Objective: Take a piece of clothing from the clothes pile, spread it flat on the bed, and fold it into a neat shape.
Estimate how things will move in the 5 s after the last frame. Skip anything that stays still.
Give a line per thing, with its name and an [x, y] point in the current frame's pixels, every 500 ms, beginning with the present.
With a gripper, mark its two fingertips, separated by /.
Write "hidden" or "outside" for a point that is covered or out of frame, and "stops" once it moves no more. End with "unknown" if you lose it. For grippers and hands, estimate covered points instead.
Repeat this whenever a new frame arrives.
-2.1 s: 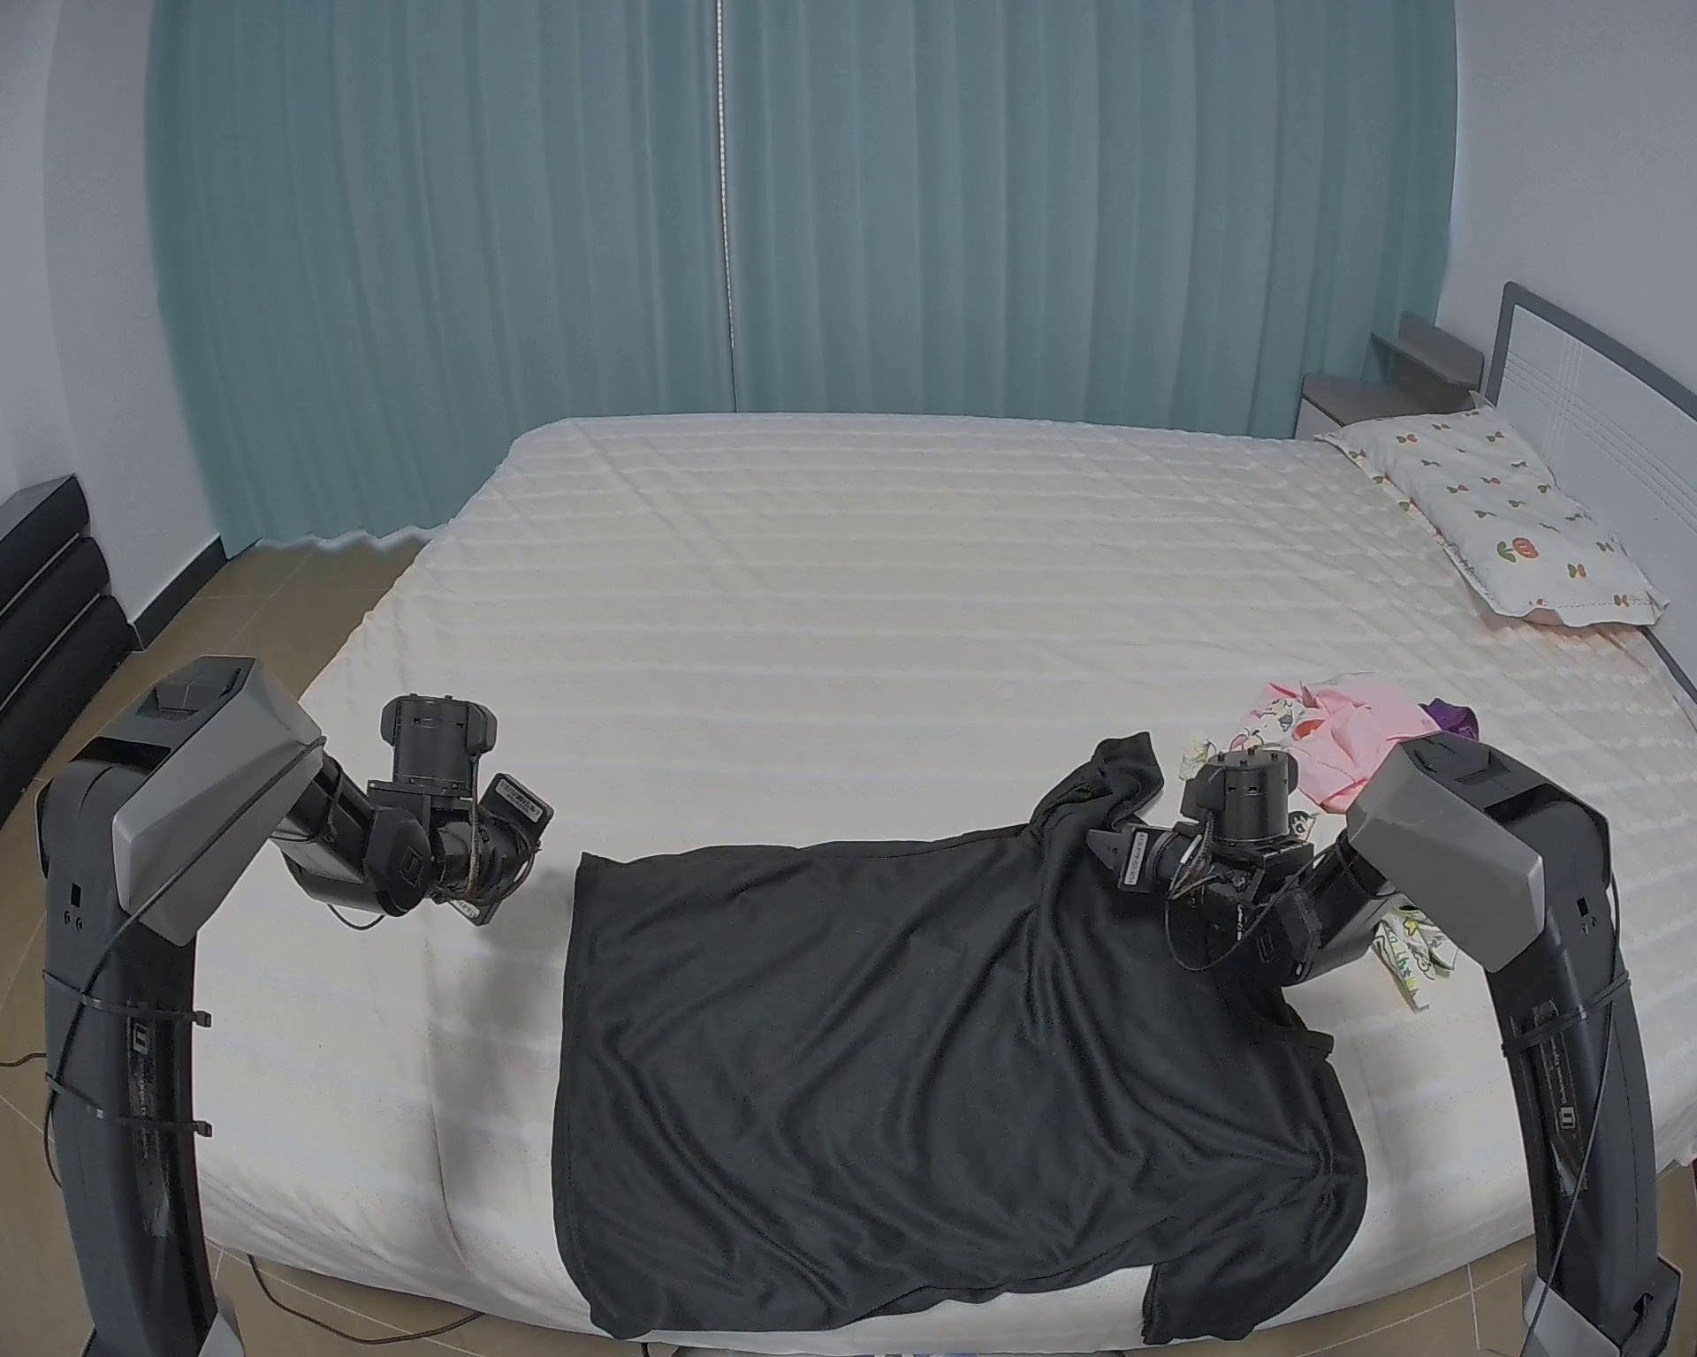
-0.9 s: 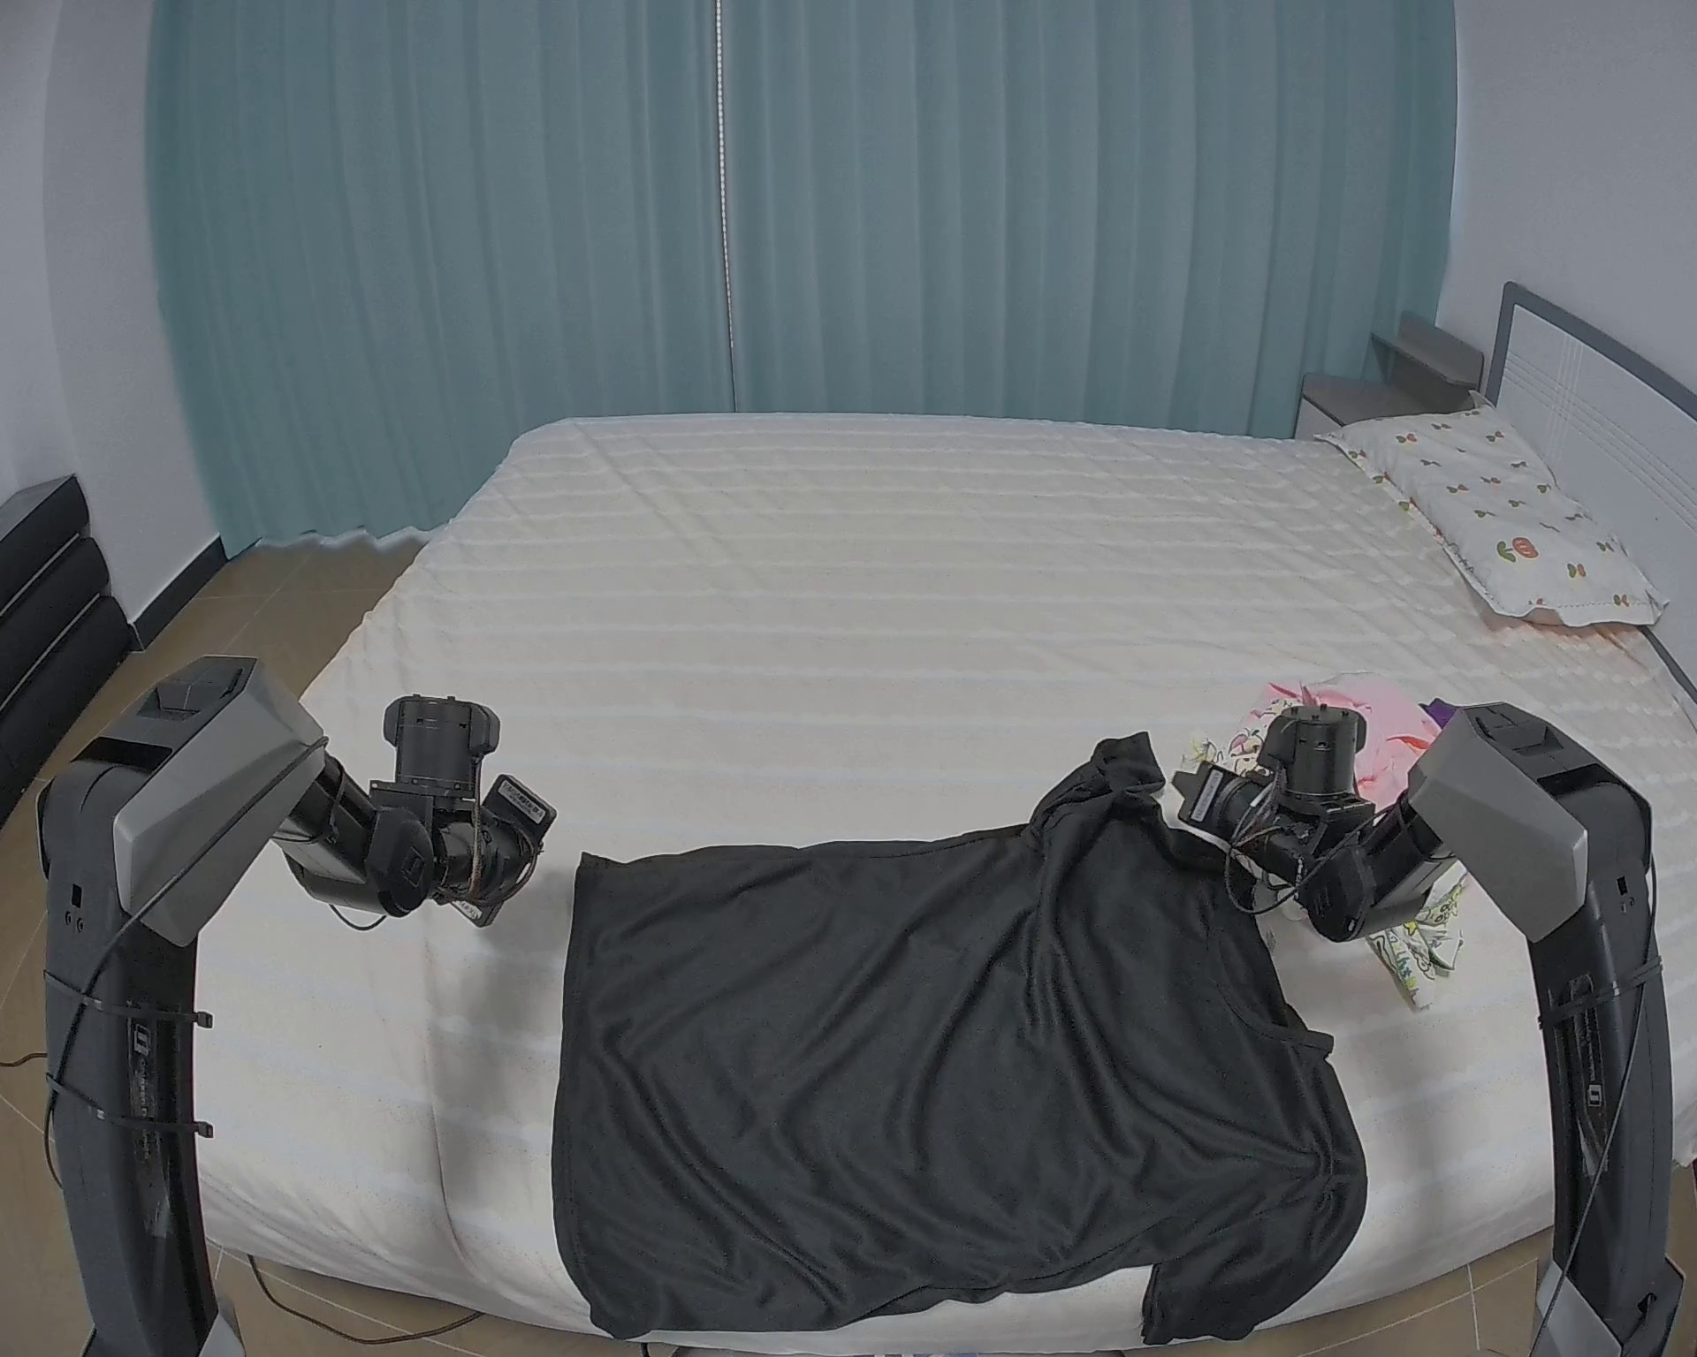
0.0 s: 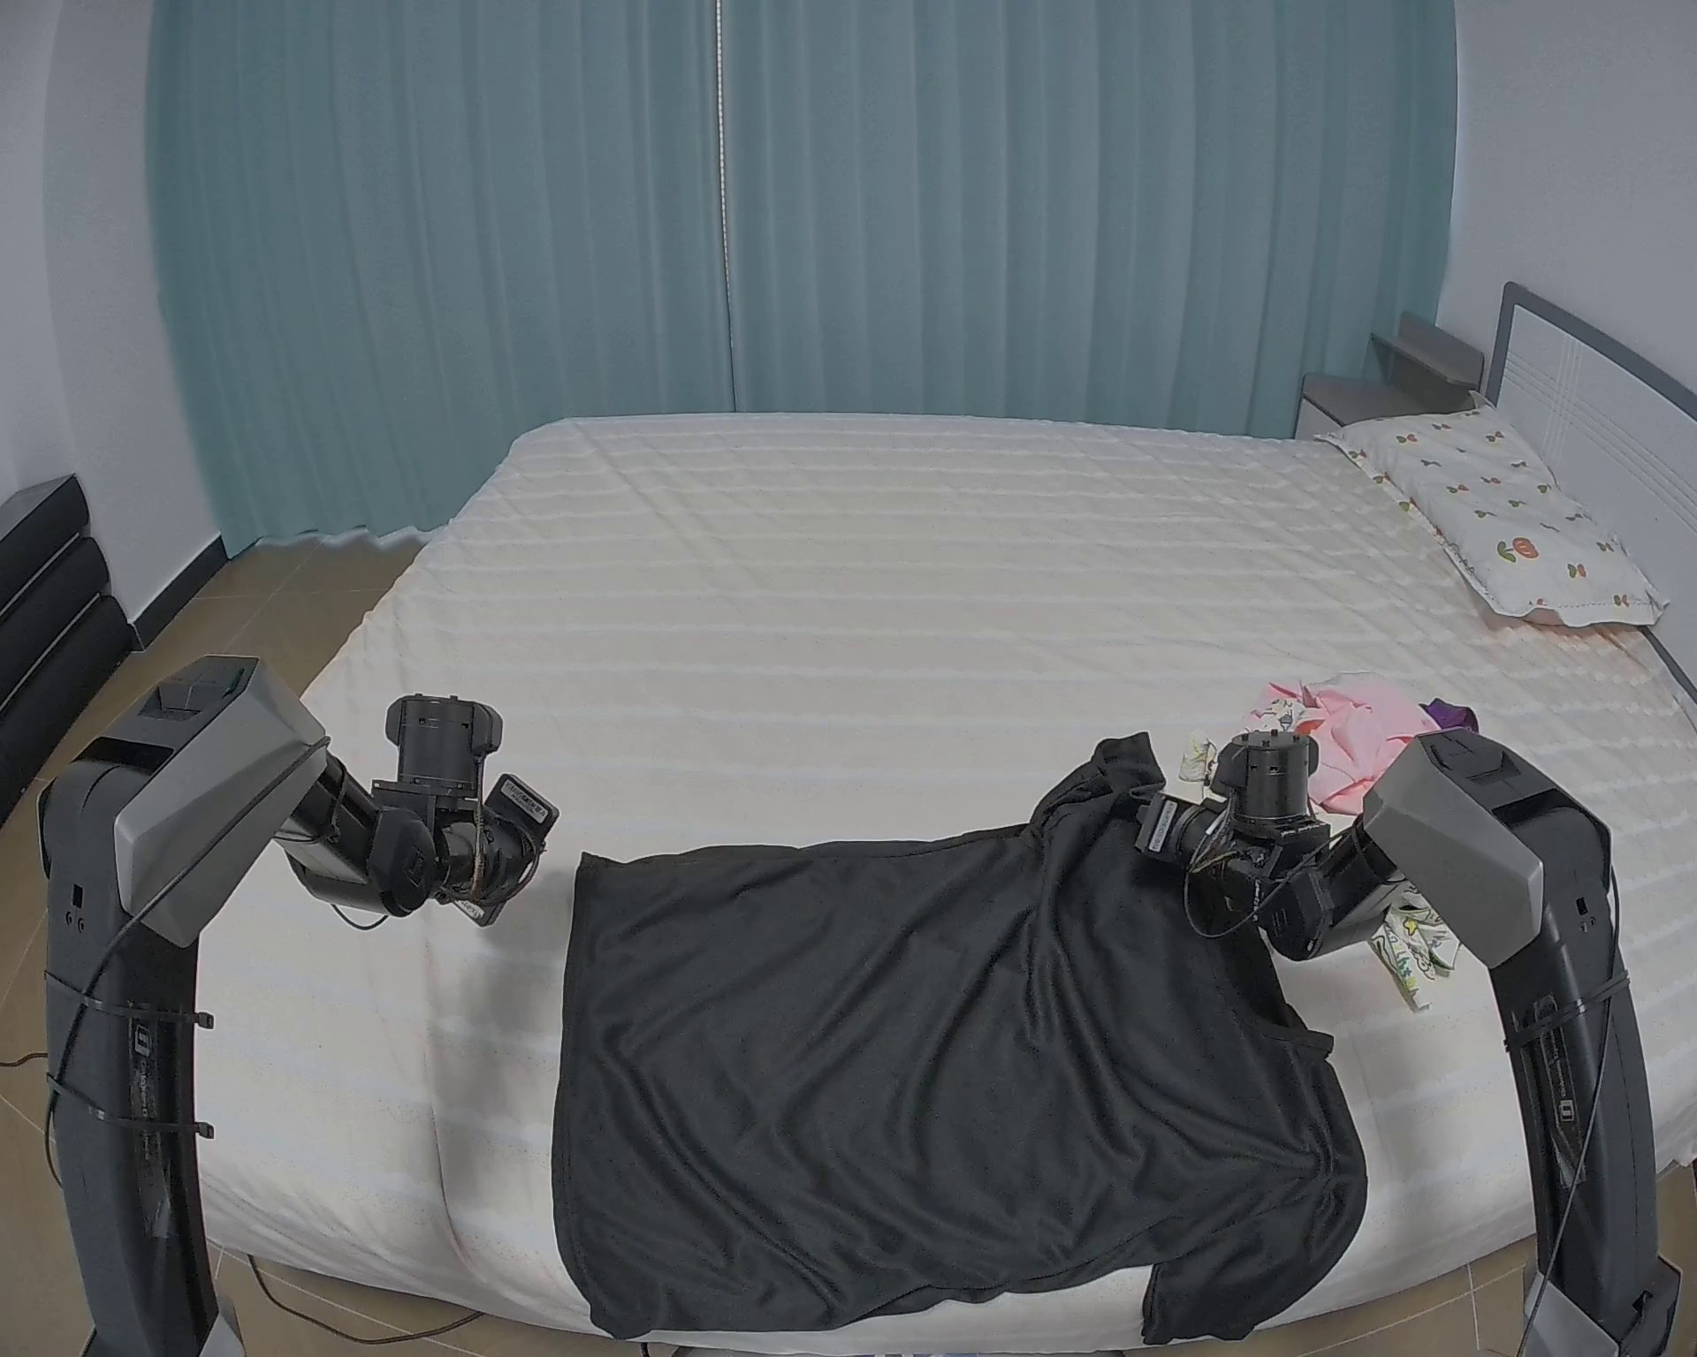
black T-shirt: [960, 1066] [960, 1064] [960, 1063] [960, 1063] [959, 1062] [957, 1060] [940, 1020] [925, 1004] [925, 1015] [925, 1015] [925, 981]
robot's left gripper: [541, 849]/[544, 844] [555, 853]/[558, 848] [598, 873]/[602, 869] [546, 892]/[621, 818] [561, 903]/[637, 837] [563, 830]/[567, 825] [504, 734]/[509, 729] [522, 767]/[525, 762] [495, 822]/[561, 750] [470, 879]/[537, 800] [472, 1020]/[548, 941]
robot's right gripper: [1159, 802]/[1168, 806] [1213, 774]/[1217, 776] [1210, 787]/[1213, 789] [1211, 784]/[1215, 786] [1204, 783]/[1208, 786] [1205, 770]/[1209, 772] [1204, 756]/[1207, 758] [1196, 727]/[1201, 731] [1150, 721]/[1222, 765] [1169, 749]/[1245, 793] [1204, 830]/[1282, 877]

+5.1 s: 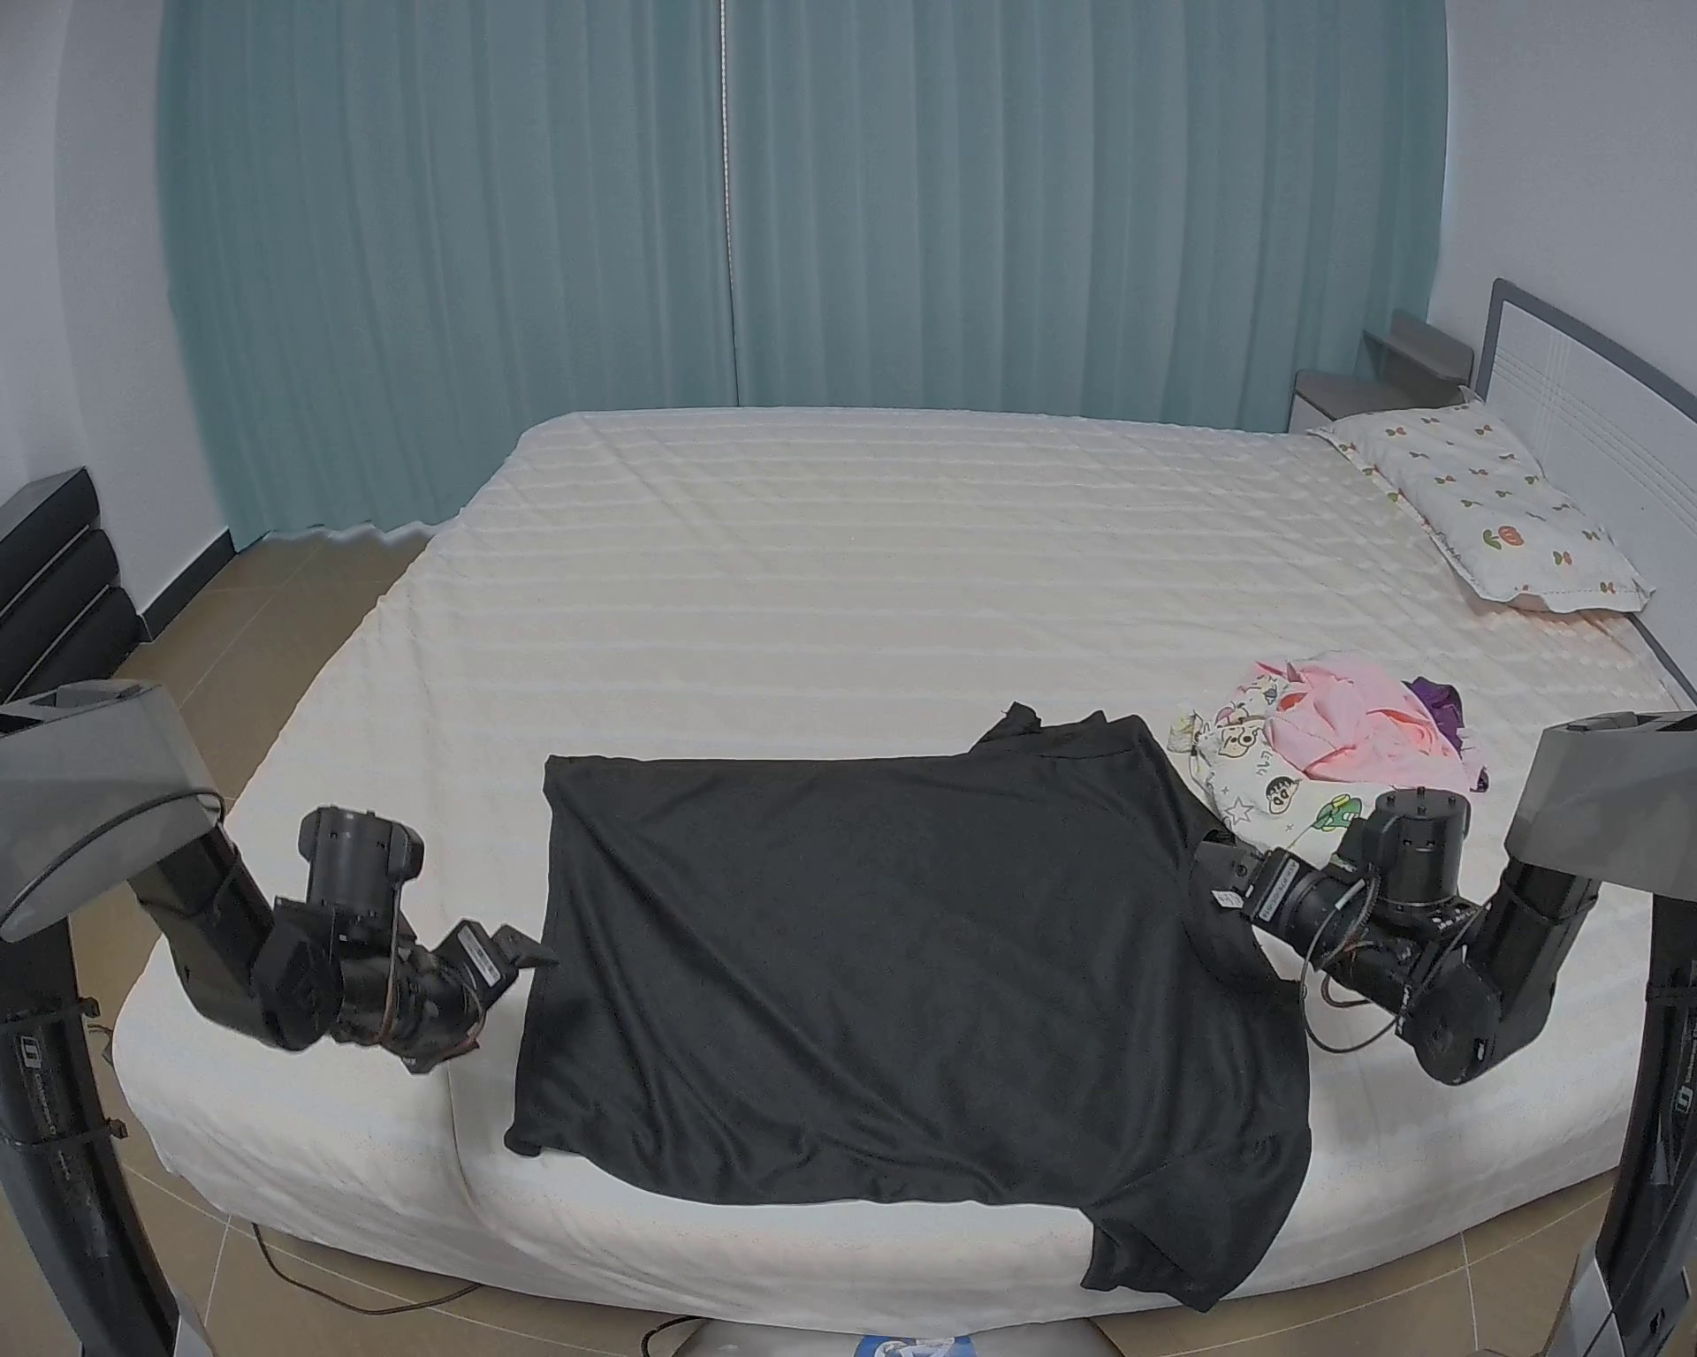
robot's left gripper: [483, 1056]/[562, 980] [508, 1152]/[603, 1090] [541, 1140]/[547, 1137] [515, 1167]/[521, 1164] [517, 1177]/[523, 1174] [518, 1172]/[524, 1169] [517, 1161]/[523, 1158] [517, 1161]/[523, 1159] [515, 1161]/[521, 1158] [516, 1155]/[522, 1152] [504, 1132]/[510, 1129]
robot's right gripper: [1214, 854]/[1292, 902] [1241, 908]/[1314, 963] [1248, 987]/[1325, 1032] [1243, 1071]/[1328, 1094] [1220, 1072]/[1301, 1095] [1255, 1022]/[1260, 1023] [1209, 963]/[1252, 979] [1245, 985]/[1314, 1014] [1212, 1028]/[1270, 1044] [1249, 1045]/[1253, 1046] [1303, 1068]/[1305, 1069]

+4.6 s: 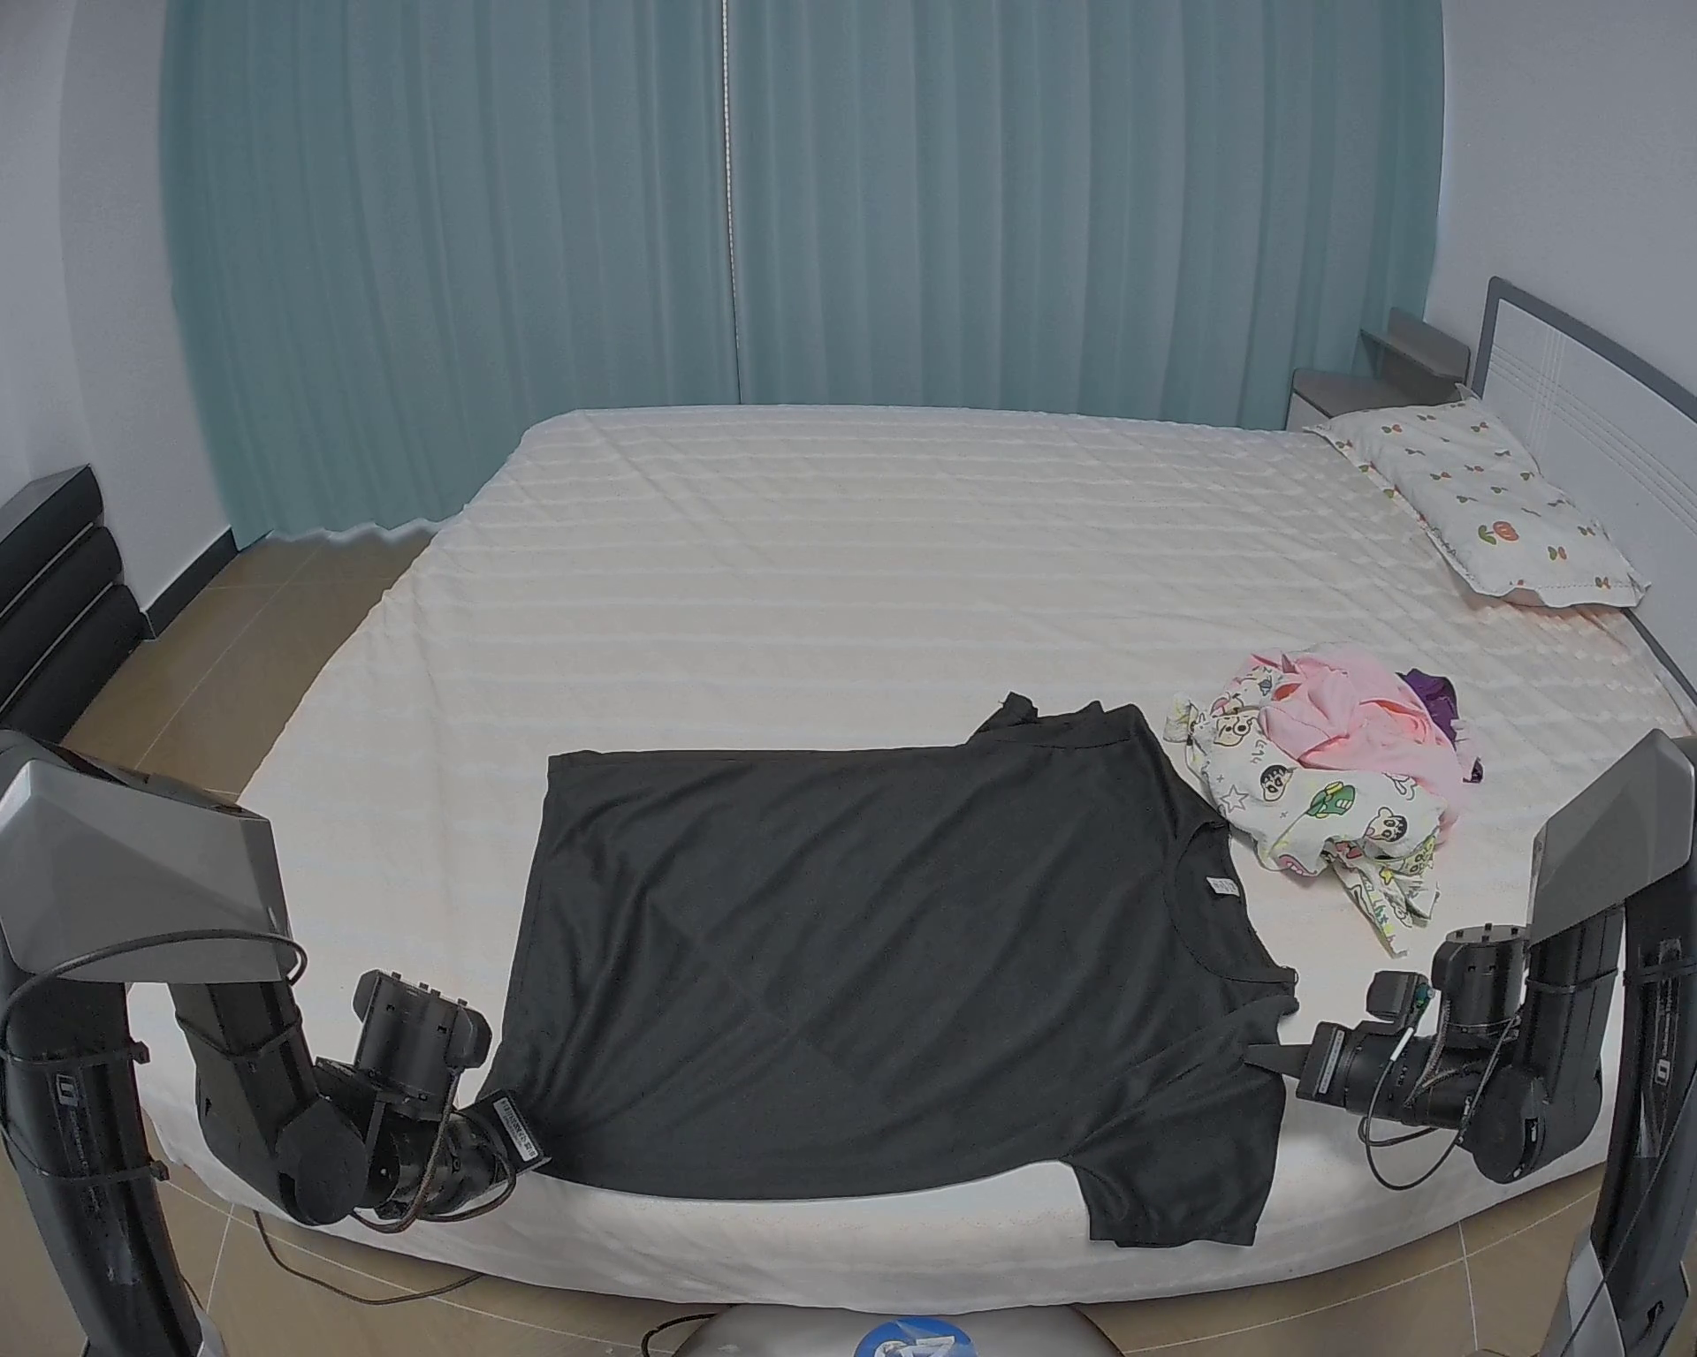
black T-shirt: [909, 962] [923, 954] [925, 959] [917, 991] [911, 1029] [907, 1042] [907, 1017] [907, 991] stops
robot's left gripper: [516, 1152]/[522, 1149] [502, 1132]/[509, 1129] [489, 1143]/[496, 1141] [462, 1165]/[469, 1163] [452, 1222]/[459, 1222] [450, 1243]/[458, 1243] [458, 1140]/[465, 1140] [473, 1073]/[480, 1072] [474, 1025]/[481, 1023] [460, 1058]/[467, 1056] [466, 1042]/[473, 1040]
robot's right gripper: [1259, 1046]/[1262, 1047] [1311, 1068]/[1314, 1069] [1324, 1101]/[1327, 1101] [1323, 1166]/[1326, 1165] [1335, 1186]/[1338, 1185] [1341, 1186]/[1344, 1184] [1337, 1126]/[1340, 1125] [1334, 1074]/[1336, 1073] [1306, 1029]/[1309, 1029] [1328, 1043]/[1331, 1043] [1325, 1051]/[1328, 1050]

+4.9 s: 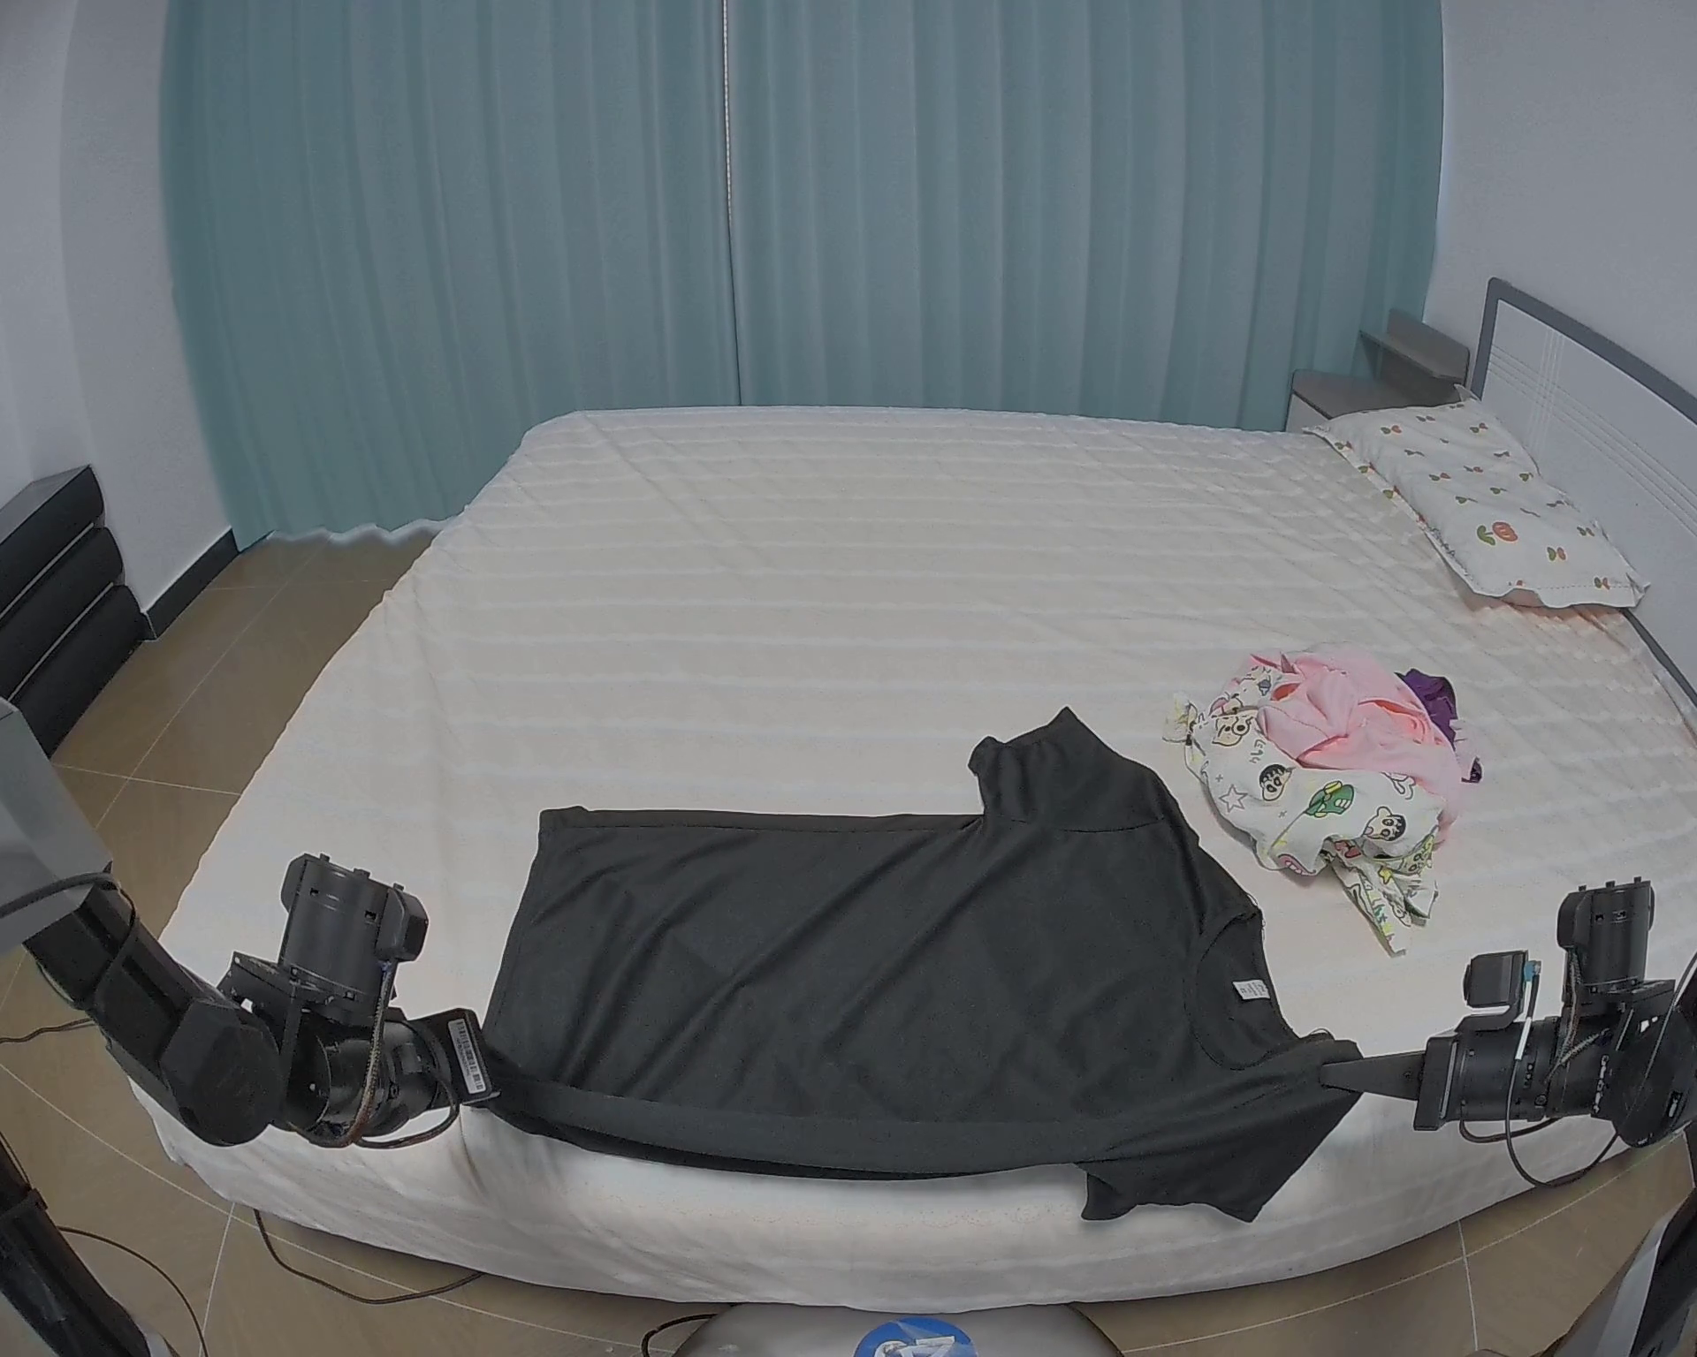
black T-shirt: [904, 983] [904, 974] [904, 964] [902, 951] stops
robot's left gripper: [461, 1058]/[469, 1056] [487, 992]/[494, 990] [510, 965]/[517, 961] [484, 935]/[490, 931] [505, 923]/[511, 919] [536, 923]/[542, 919] [530, 928]/[535, 925] [485, 957]/[563, 898] [443, 979]/[529, 911] [452, 1023]/[540, 982] [487, 1025]/[492, 1023]
robot's right gripper: [1329, 1061]/[1332, 1060] [1296, 1003]/[1299, 1002] [1270, 953]/[1272, 953] [1269, 929]/[1271, 930] [1257, 918]/[1259, 919] [1227, 924]/[1230, 925] [1215, 917]/[1218, 919] [1195, 881]/[1249, 918] [1238, 880]/[1298, 925] [1231, 920]/[1294, 961] [1220, 925]/[1284, 965]

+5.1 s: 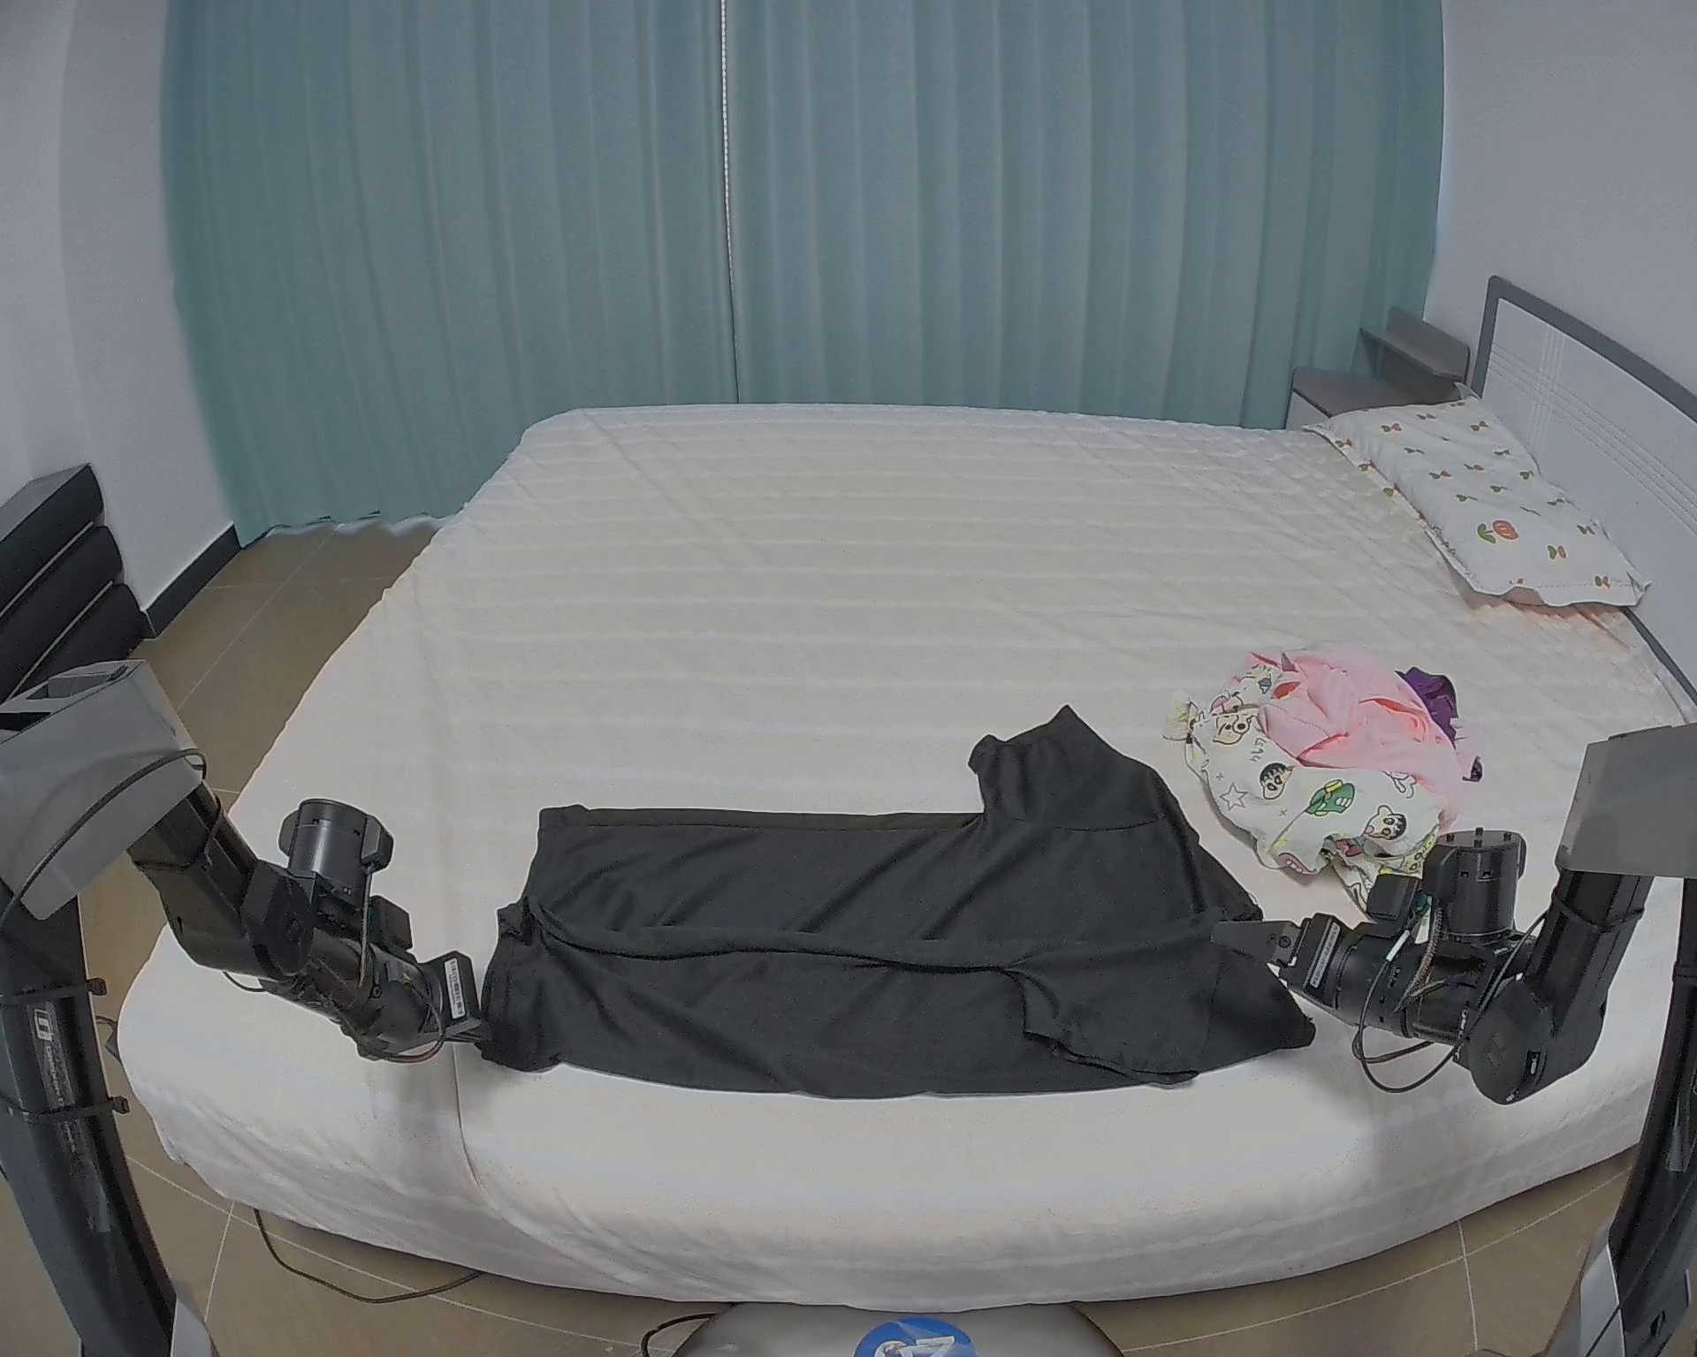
robot's left gripper: [480, 1038]/[485, 1036] [449, 1057]/[454, 1056] [404, 1049]/[488, 1025] [462, 956]/[537, 871] [512, 948]/[592, 873] [489, 933]/[558, 854] [474, 941]/[533, 851] [474, 953]/[536, 862] [465, 969]/[536, 887] [459, 953]/[538, 878] [487, 961]/[566, 897]
robot's right gripper: [1221, 925]/[1284, 965] [1223, 932]/[1286, 972] [1224, 934]/[1287, 974] [1223, 933]/[1286, 972] [1222, 942]/[1286, 981] [1221, 935]/[1285, 972] [1203, 891]/[1268, 931] [1167, 892]/[1239, 917] [1206, 910]/[1210, 911] stops

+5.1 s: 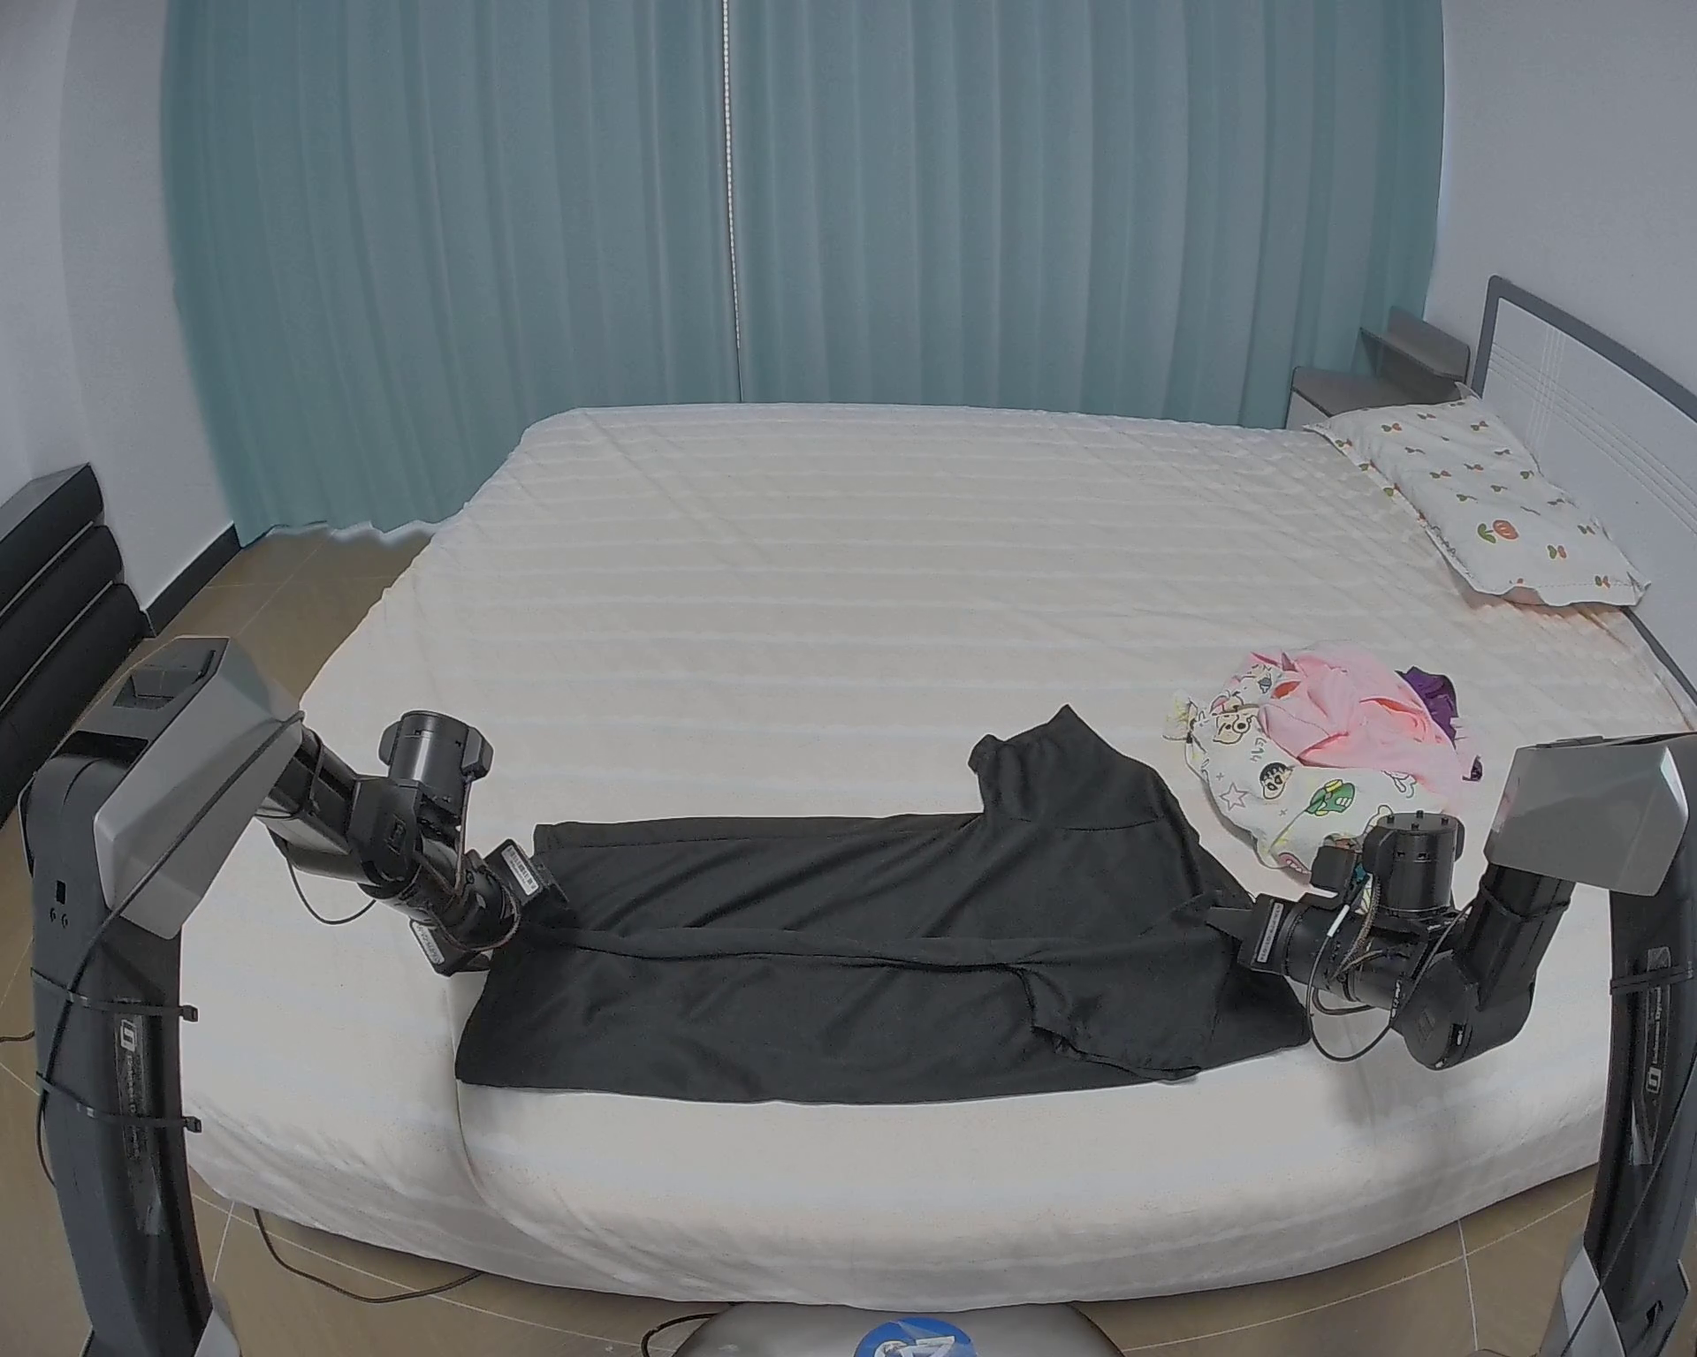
robot's left gripper: [498, 957]/[560, 910] [505, 943]/[511, 938] [479, 954]/[485, 949] [455, 990]/[462, 985] [433, 1022]/[440, 1017] [420, 1036]/[427, 1031] [405, 1045]/[412, 1040] [399, 1071]/[406, 1066] [403, 1061]/[410, 1057] [436, 1016]/[443, 1012] [472, 1007]/[479, 1003]
robot's right gripper: [1215, 906]/[1219, 907] [1223, 902]/[1226, 903] [1245, 901]/[1248, 902] [1271, 931]/[1274, 932] [1293, 957]/[1296, 957] [1311, 1000]/[1314, 1000] [1322, 1016]/[1325, 1017] [1332, 1063]/[1335, 1063] [1322, 1022]/[1325, 1022] [1272, 957]/[1276, 958] [1241, 956]/[1245, 957]

